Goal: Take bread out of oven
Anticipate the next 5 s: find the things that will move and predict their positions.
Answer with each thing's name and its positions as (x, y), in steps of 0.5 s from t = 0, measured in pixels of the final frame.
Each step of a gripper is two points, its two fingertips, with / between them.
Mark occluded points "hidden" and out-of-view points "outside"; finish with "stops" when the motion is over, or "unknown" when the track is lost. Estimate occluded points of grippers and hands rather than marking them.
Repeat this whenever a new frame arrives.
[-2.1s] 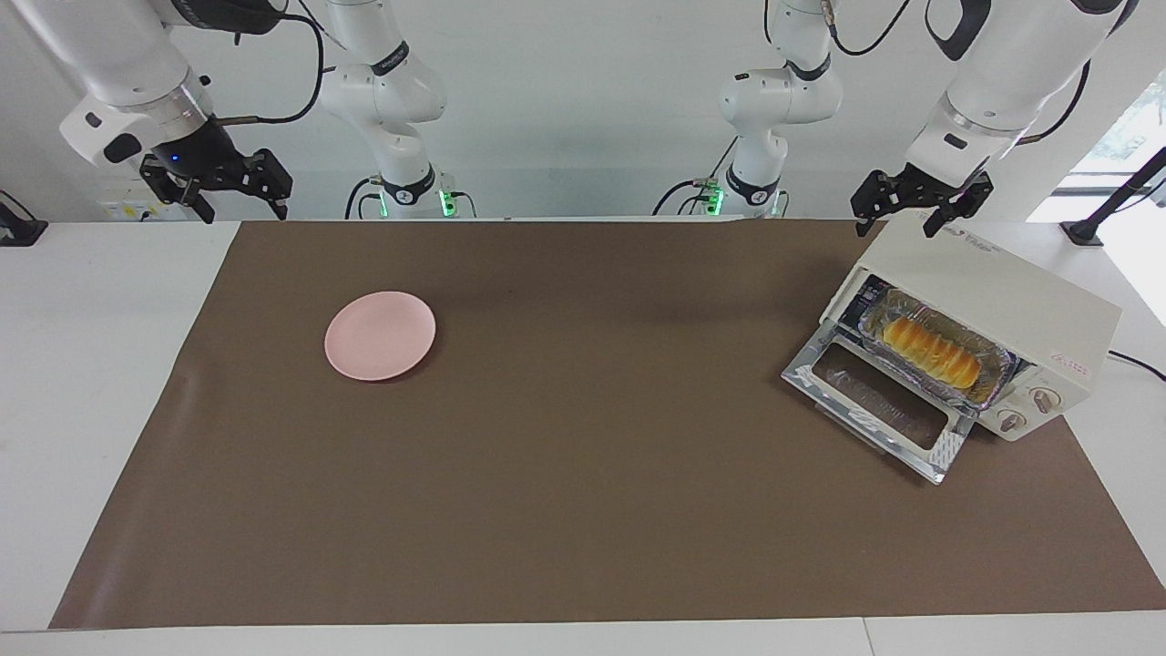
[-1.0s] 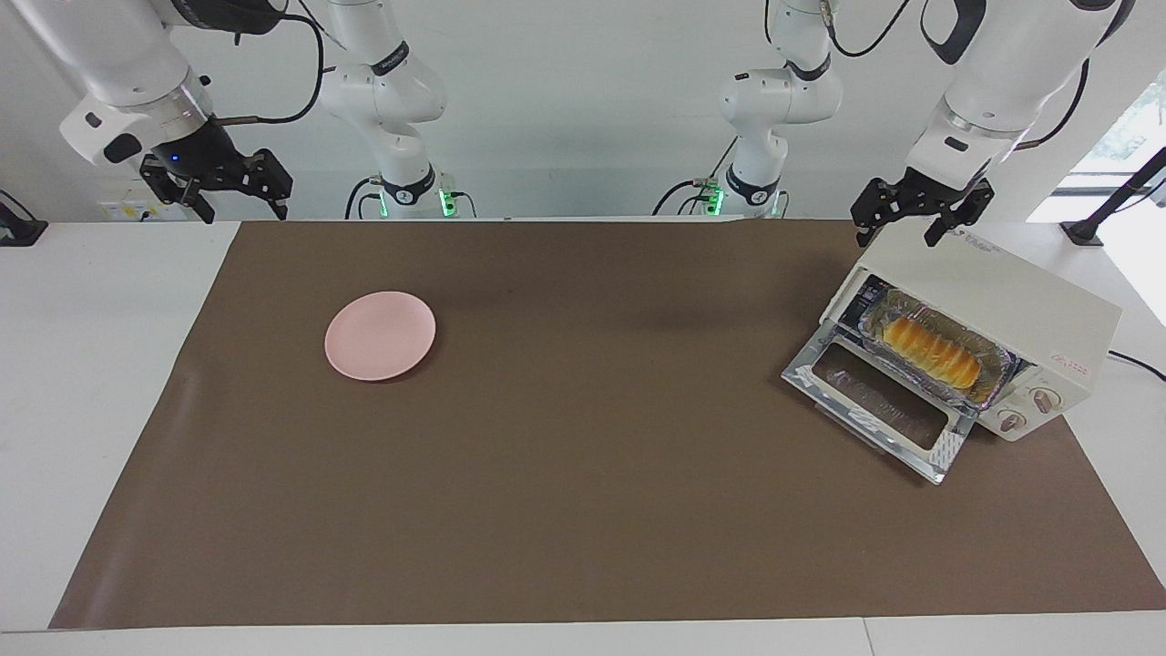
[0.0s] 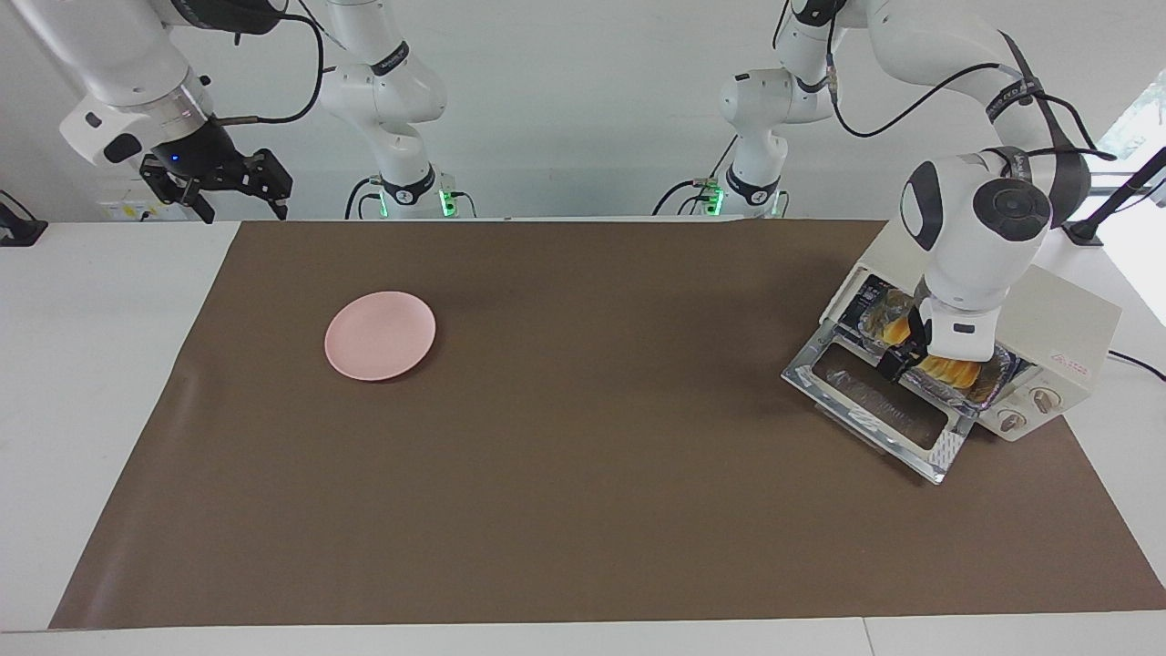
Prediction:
foil tray: (935, 348) (935, 348) (935, 350) (935, 353) (921, 377) (764, 394) (683, 394) (661, 395) stops
ridged yellow bread loaf: (931, 352) (931, 352) (930, 354) (929, 357) (917, 380) (756, 401) (679, 402) (663, 405) stops
robot's left gripper: (893, 380)/(935, 351) (882, 386)/(919, 358) (880, 383)/(907, 362) (891, 376)/(900, 368) (886, 381)/(887, 380) (710, 394)/(711, 393) (632, 389)/(633, 389) (616, 394)/(642, 394) (750, 375)/(807, 363) (829, 285)/(888, 273) (846, 253)/(905, 249)
robot's right gripper: (213, 217)/(281, 214) (213, 217)/(281, 214) (215, 216)/(282, 213) (215, 216)/(282, 212) (215, 216)/(283, 212) (215, 216)/(282, 212) (215, 216)/(282, 212) (211, 215)/(278, 212) (230, 236)/(298, 231) (357, 298)/(420, 297) (476, 346)/(534, 352)

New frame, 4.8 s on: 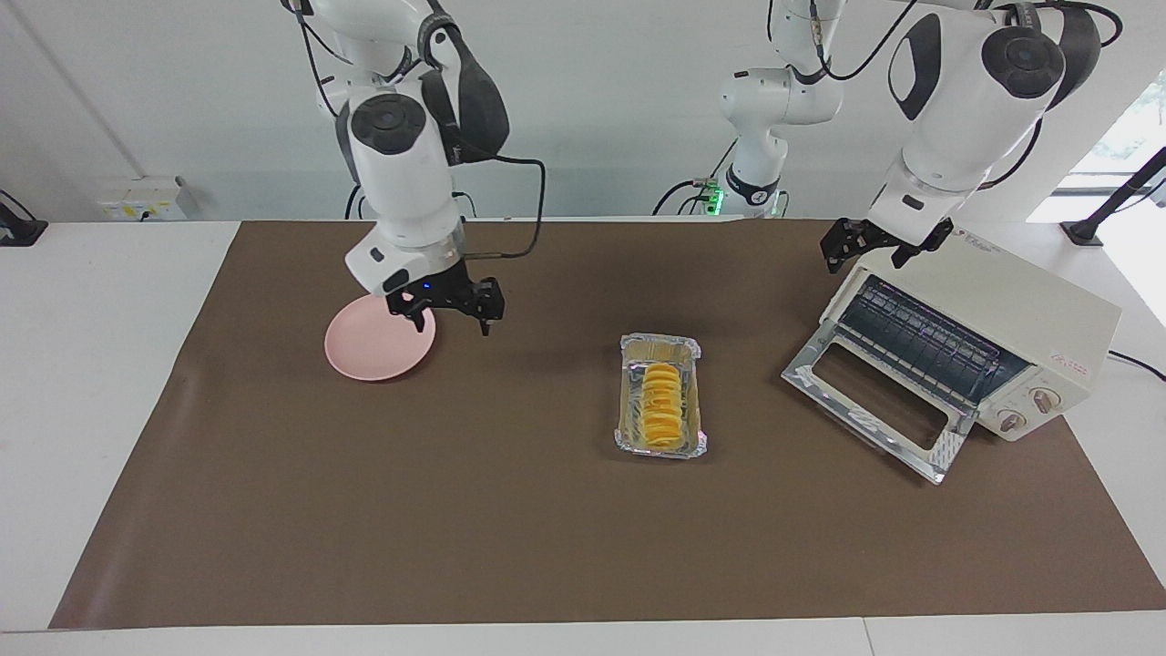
foil tray: (661, 395) (661, 395) (661, 395) (661, 395) (659, 395) (652, 393) (581, 398) (480, 416) (370, 458) (368, 472) (368, 477)
ridged yellow bread loaf: (663, 405) (663, 405) (663, 405) (663, 405) (660, 405) (651, 402) (579, 407) (482, 425) (379, 468) (377, 483) (379, 486)
robot's right gripper: (445, 335)/(503, 339) (535, 381)/(589, 389) (574, 387)/(627, 392) (589, 391)/(638, 393) (601, 400)/(629, 401) (616, 398)/(617, 398) (556, 387)/(557, 387) (389, 426)/(390, 426) (331, 469)/(331, 469) (331, 478)/(332, 478) (318, 477)/(345, 476)

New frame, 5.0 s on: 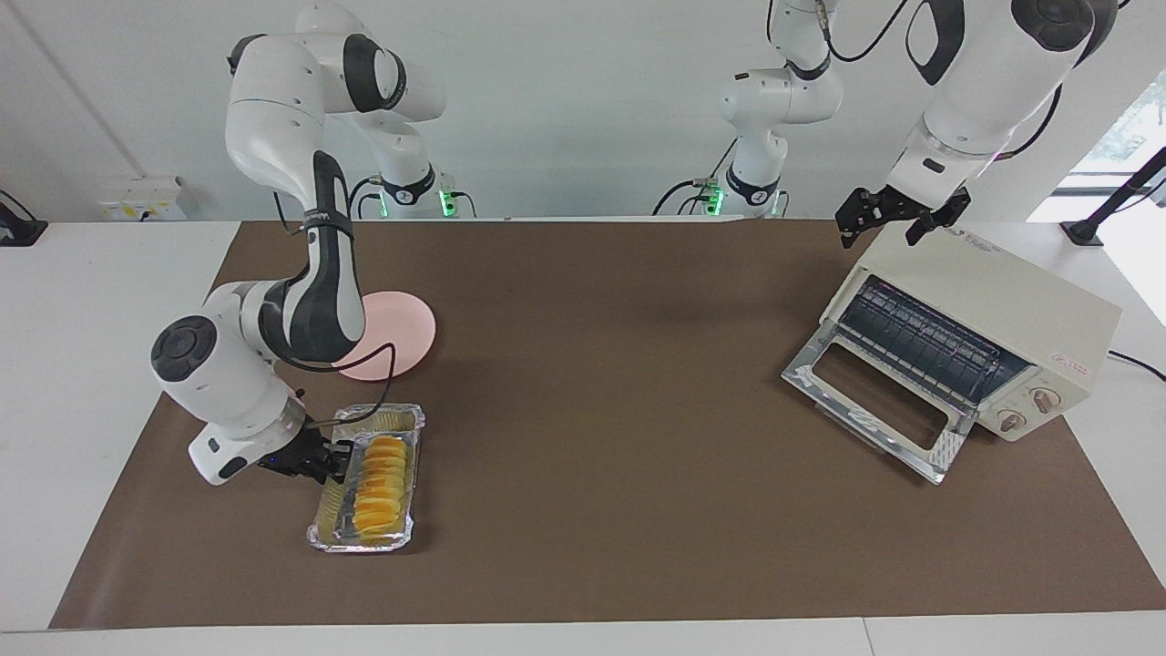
ridged yellow bread loaf: (379, 487) (379, 487) (379, 487) (379, 487) (379, 487) (377, 482) (370, 464) (367, 360) (384, 333) (393, 335) (395, 335)
robot's right gripper: (316, 476)/(346, 475) (307, 461)/(366, 458) (339, 470)/(398, 467) (343, 482)/(401, 479) (359, 492)/(391, 490) (370, 483)/(375, 483) (349, 437)/(355, 437) (355, 354)/(360, 354) (382, 328)/(387, 328) (390, 338)/(395, 338) (367, 333)/(404, 333)

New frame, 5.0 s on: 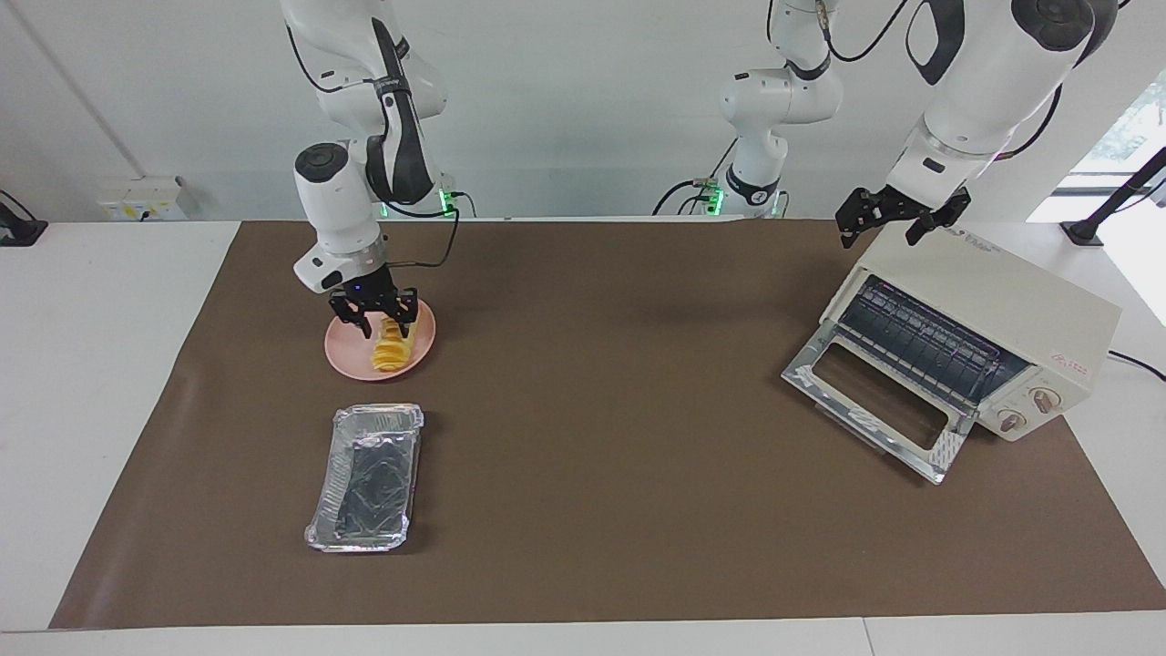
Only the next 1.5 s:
robot's right gripper: (369, 335)/(404, 334) (286, 302)/(346, 300) (225, 217)/(293, 209) (216, 220)/(284, 213)

